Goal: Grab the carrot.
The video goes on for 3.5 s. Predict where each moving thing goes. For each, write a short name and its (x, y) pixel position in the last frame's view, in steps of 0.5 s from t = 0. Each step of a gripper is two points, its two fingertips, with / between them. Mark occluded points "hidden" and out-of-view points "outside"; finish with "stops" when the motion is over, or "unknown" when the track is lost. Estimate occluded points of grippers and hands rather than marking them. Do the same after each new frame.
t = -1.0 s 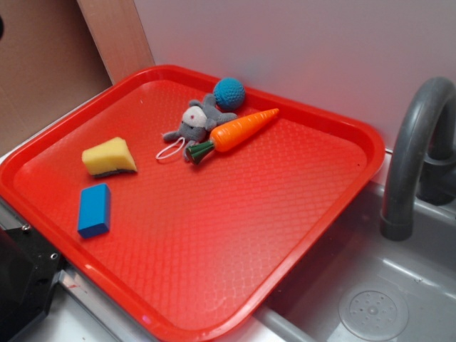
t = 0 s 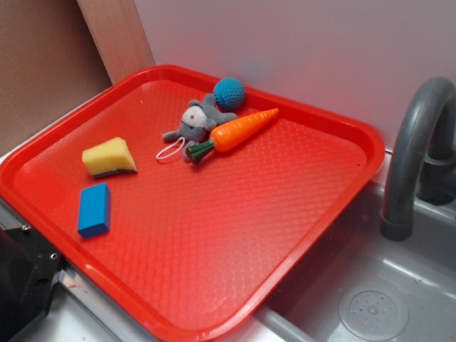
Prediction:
orange toy carrot: (232, 135) (232, 135) (232, 135) (233, 135) (234, 135) (212, 119) (177, 93) (148, 72)
gray plush bunny: (199, 124) (199, 124) (199, 124) (199, 125) (201, 125) (197, 126) (189, 128) (182, 130)
black robot gripper: outside (43, 14)/(97, 26) (145, 36)/(197, 49) (193, 88)/(239, 107) (217, 120)/(258, 144) (203, 106)/(238, 125) (172, 80)/(204, 93) (147, 60)/(176, 68)

